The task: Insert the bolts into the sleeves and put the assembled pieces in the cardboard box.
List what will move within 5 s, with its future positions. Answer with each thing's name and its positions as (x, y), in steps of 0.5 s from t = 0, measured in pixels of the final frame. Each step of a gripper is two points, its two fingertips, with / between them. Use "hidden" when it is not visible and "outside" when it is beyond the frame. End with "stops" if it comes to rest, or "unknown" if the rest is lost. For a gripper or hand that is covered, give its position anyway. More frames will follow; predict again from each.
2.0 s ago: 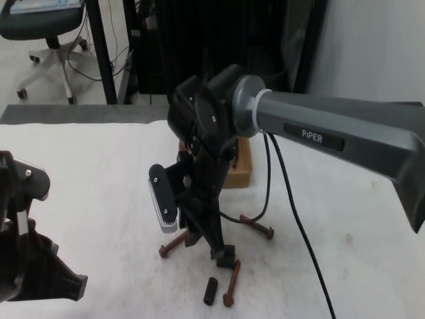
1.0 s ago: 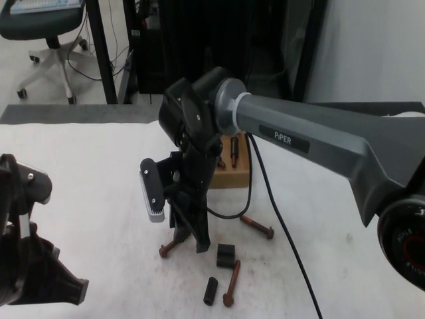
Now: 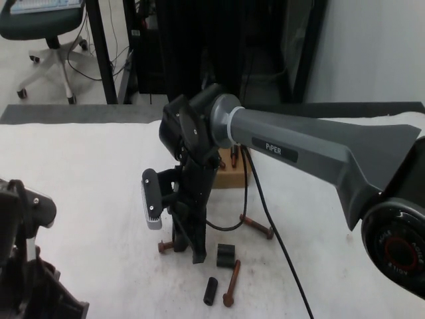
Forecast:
rusty bolt: (176, 245) (189, 225) (199, 210) (199, 219) (199, 227) (198, 227) (198, 227) (222, 207) (263, 175) (304, 143) (316, 146)
left gripper: (83, 318)/(87, 305) (78, 307)/(84, 288) (74, 299)/(81, 277) (73, 307)/(80, 285) (72, 315)/(80, 292) (72, 316)/(79, 295) (72, 318)/(79, 297) (95, 312)/(104, 293) (135, 302)/(145, 286) (174, 291)/(187, 279) (193, 288)/(207, 278)
right gripper: (179, 251)/(177, 238) (189, 232)/(191, 219) (197, 219)/(201, 206) (195, 229)/(199, 214) (193, 238)/(197, 221) (192, 235)/(196, 221) (190, 232)/(194, 221) (213, 210)/(218, 200) (253, 176)/(259, 166) (292, 141)/(300, 132) (306, 145)/(315, 136)

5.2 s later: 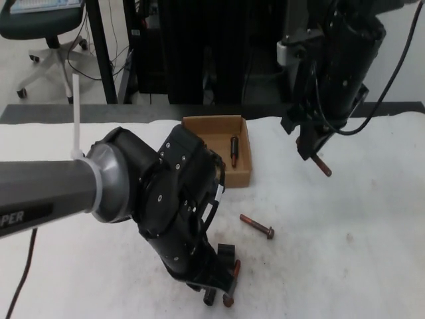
rusty bolt: (313, 158) (328, 150) (331, 149) (333, 148) (333, 148) (333, 148) (333, 148) hidden hidden hidden hidden
black sleeve: (211, 291) (211, 291) (211, 291) (210, 291) (210, 292) (211, 293) (214, 265) (222, 193) (231, 122) (212, 54) (203, 82)
left gripper: (195, 289)/(210, 280) (203, 290)/(219, 282) (205, 292)/(222, 285) (206, 294)/(224, 289) (206, 301)/(222, 296) (205, 308)/(220, 300) (211, 280)/(221, 271) (224, 208)/(226, 196) (237, 137)/(231, 122) (220, 71)/(208, 49) (210, 98)/(201, 74)
right gripper: (305, 157)/(313, 148) (319, 149)/(327, 140) (321, 148)/(329, 139) (323, 147)/(331, 139) (323, 147)/(331, 138) (323, 147)/(331, 138) (323, 147)/(331, 138) outside outside outside outside

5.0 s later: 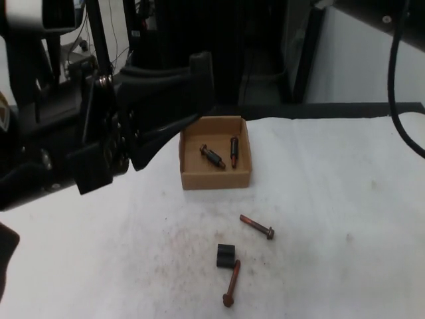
rusty bolt: hidden (222, 3) (204, 7) (204, 11) (203, 29) (202, 42) (200, 48) (197, 53) (199, 68) (189, 99) (199, 102)
black sleeve: (203, 82) (196, 80) (206, 88) (206, 88) (205, 89) (203, 76) (201, 53) (198, 41) (200, 62) (191, 94) (200, 97)
left gripper: (210, 98)/(201, 74) (204, 95)/(193, 70) (212, 105)/(203, 77) (212, 106)/(203, 76) (211, 105)/(202, 76) (210, 91)/(200, 63) (208, 66)/(197, 40) (207, 52)/(194, 27) (208, 73)/(197, 47) (198, 101)/(189, 86) (206, 103)/(197, 92)
right gripper: outside outside outside outside (200, 2)/(208, 0) (196, 11)/(205, 2) (194, 15)/(202, 4) (192, 20)/(201, 7) (209, 3)/(216, 0) outside outside

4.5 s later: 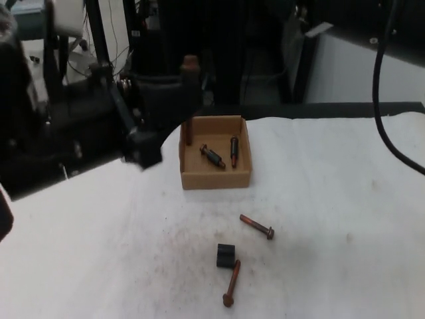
rusty bolt: (189, 99) (199, 102) (208, 105) (209, 131) (208, 146) (207, 157) stops
black sleeve: (191, 94) (200, 97) (209, 100) (211, 125) (210, 141) (208, 155) (207, 158) stops
left gripper: (198, 101)/(189, 86) (206, 103)/(197, 92) (213, 104)/(205, 99) (215, 127)/(205, 123) (217, 126)/(203, 122) outside outside (216, 156)/(211, 152) (264, 224)/(263, 212) (264, 226)/(271, 207) (255, 242)/(261, 222)
right gripper: outside outside (274, 88)/(275, 74) (283, 93)/(284, 76) (290, 92)/(291, 75) (290, 98)/(291, 82) (294, 121)/(293, 107) (317, 188)/(315, 174) (361, 227)/(360, 213) (349, 253)/(348, 238) (347, 253)/(346, 238)

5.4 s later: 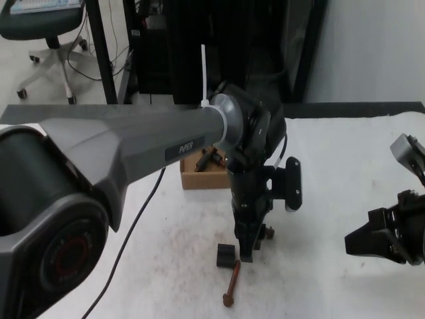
rusty bolt: (257, 227) (262, 224) (261, 224) (261, 224) (261, 223) (263, 221) (262, 223) (262, 222) hidden (120, 186) (119, 187)
left gripper: (256, 248)/(262, 228) (264, 242)/(269, 222) (269, 242)/(273, 222) (270, 241)/(274, 222) (268, 235)/(271, 215) (268, 233)/(271, 211) (269, 237)/(273, 216) (270, 231)/(273, 218) (231, 168)/(229, 161) (149, 181)/(145, 172) (128, 187)/(125, 176)
right gripper: (347, 253)/(346, 238) (347, 253)/(346, 238) (347, 253)/(346, 239) (347, 255)/(346, 240) (347, 255)/(346, 241) (347, 255)/(346, 241) (347, 256)/(346, 242) (347, 257)/(346, 242) (340, 252)/(339, 237) (300, 187)/(299, 171) (277, 193)/(275, 175)

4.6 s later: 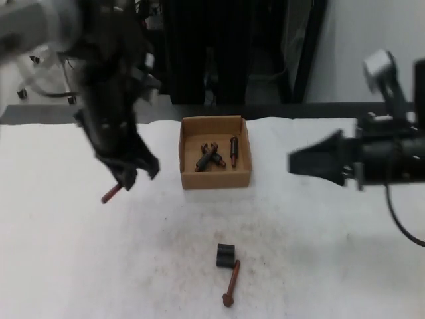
rusty bolt: (120, 186) (118, 188) (116, 190) (114, 191) (114, 192) (114, 192) (113, 193) (113, 194) (112, 194) (111, 178) (112, 150)
black sleeve: (226, 251) (226, 251) (226, 251) (226, 251) (226, 253) (225, 255) (225, 256) (224, 258) (223, 258) (215, 234) (203, 196)
black sleeve: (226, 262) (226, 262) (226, 262) (226, 262) (225, 264) (224, 267) (223, 271) (222, 276) stops
left gripper: (130, 187)/(126, 179) (128, 186)/(124, 175) (125, 185)/(122, 172) (123, 184)/(120, 168) (123, 184)/(121, 169) (123, 185)/(121, 169) (123, 186)/(120, 170) (122, 188)/(119, 171) (121, 188)/(119, 171) (121, 171)/(118, 155) (120, 143)/(117, 128)
right gripper: (291, 171)/(290, 155) (273, 198)/(272, 180) (255, 225)/(253, 205) (237, 251)/(234, 231) (232, 256)/(230, 236) (229, 261)/(227, 241) (226, 264)/(225, 244) (223, 268)/(223, 247) (222, 267)/(221, 249) (213, 242)/(212, 229) (199, 203)/(199, 193)

